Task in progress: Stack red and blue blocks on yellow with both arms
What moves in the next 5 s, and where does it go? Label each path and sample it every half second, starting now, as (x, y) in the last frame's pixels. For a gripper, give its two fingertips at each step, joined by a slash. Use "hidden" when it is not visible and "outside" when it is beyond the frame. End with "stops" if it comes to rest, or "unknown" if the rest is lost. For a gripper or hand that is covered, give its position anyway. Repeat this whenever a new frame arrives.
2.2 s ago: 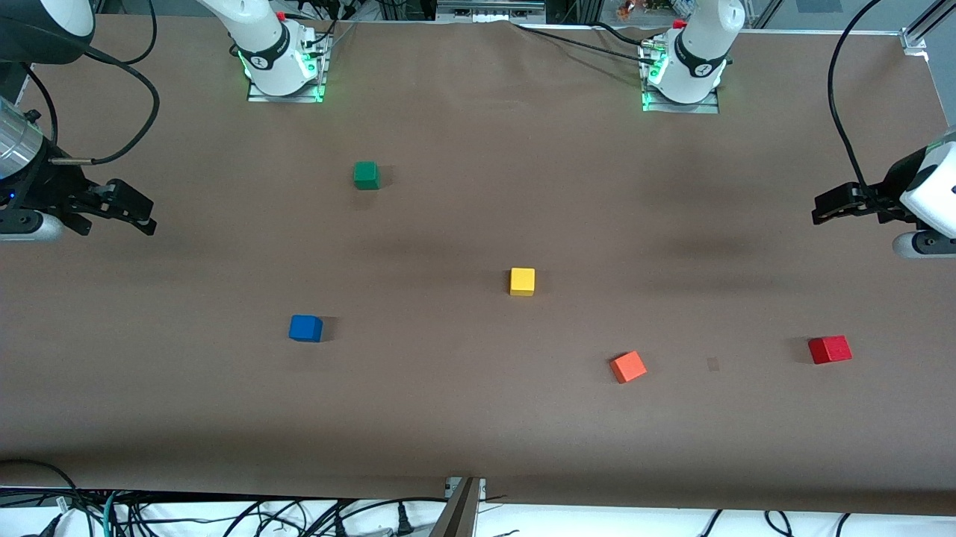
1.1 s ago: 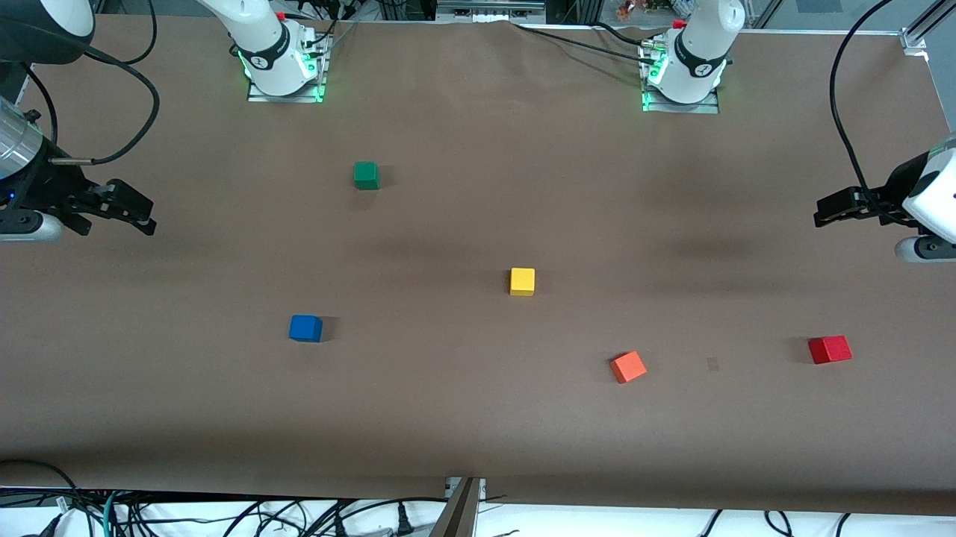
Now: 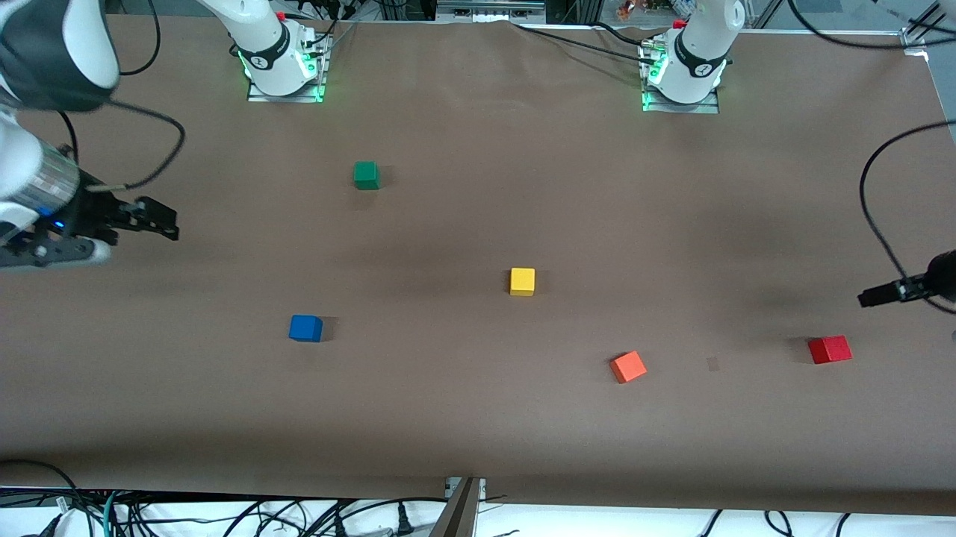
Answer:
blue block: (305, 328) (305, 328) (305, 328) (305, 328) (287, 319) (269, 309) (256, 301) (266, 301) (272, 301) stops
red block: (829, 349) (829, 349) (829, 349) (829, 349) (783, 348) (735, 346) (696, 345) hidden hidden hidden (526, 274)
robot's left gripper: (862, 302)/(912, 291) (838, 344)/(882, 335) (827, 354)/(867, 347) (817, 354)/(855, 346) (817, 351)/(841, 349) (779, 357)/(803, 358) (655, 338)/(681, 339) (554, 288)/(579, 294) (523, 274)/(547, 279) (514, 270)/(538, 277) (515, 273)/(538, 279)
robot's right gripper: (122, 242)/(177, 237) (217, 298)/(262, 292) (262, 327)/(301, 323) (278, 331)/(317, 327) (289, 333)/(312, 331) (269, 317)/(294, 313) (240, 306)/(269, 301) (252, 306)/(281, 301) (258, 305)/(287, 302) stops

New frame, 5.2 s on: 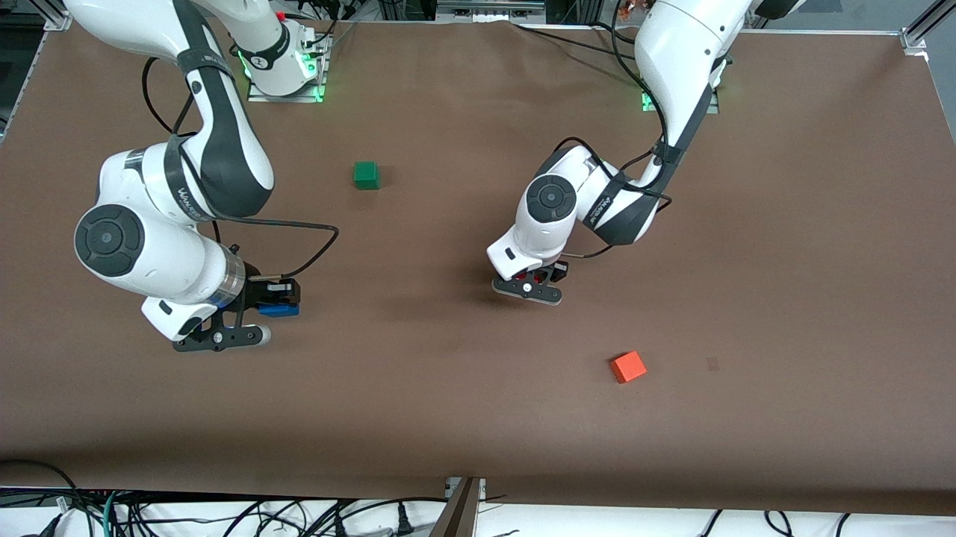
blue block: (279, 301) (284, 300) (298, 297) (331, 292) (367, 288) (451, 283) (509, 273) (526, 266) stops
robot's left gripper: (514, 274)/(538, 279) (509, 270)/(532, 275) (510, 270)/(534, 275) (513, 271)/(539, 277) (551, 281)/(597, 282) (662, 290)/(716, 282) (790, 280)/(851, 277) (792, 270)/(851, 268) (794, 255)/(854, 257) (816, 236)/(877, 239) (810, 235)/(870, 238)
robot's right gripper: (262, 305)/(291, 303) (267, 304)/(296, 301) (278, 301)/(307, 300) (313, 292)/(342, 294) (348, 287)/(376, 292) (430, 283)/(455, 292) (508, 269)/(531, 279) (515, 263)/(537, 273) (515, 263)/(538, 271) (513, 262)/(539, 272) (492, 263)/(531, 279)

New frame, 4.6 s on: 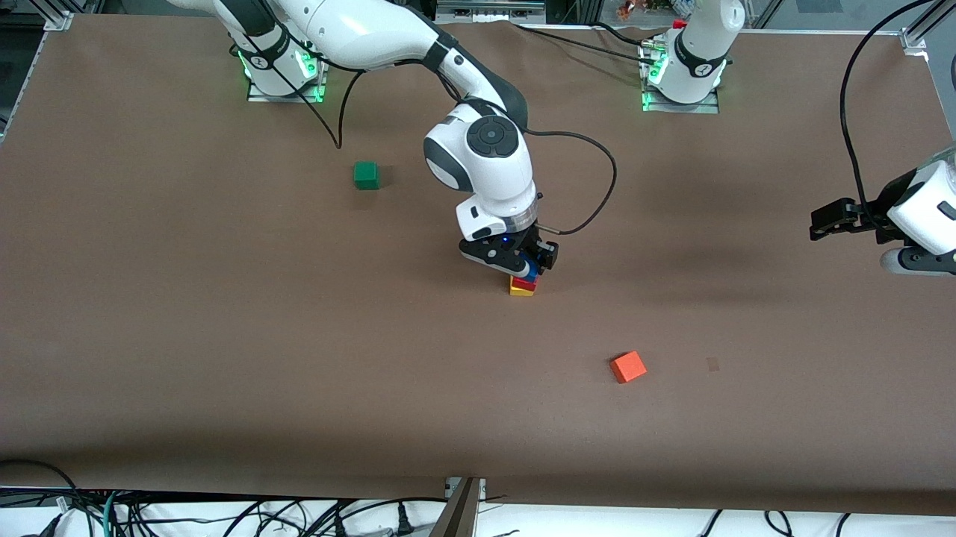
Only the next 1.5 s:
robot's right gripper: (512, 262)/(540, 273) (484, 264)/(523, 282) (397, 266)/(440, 289) (253, 238)/(305, 249)

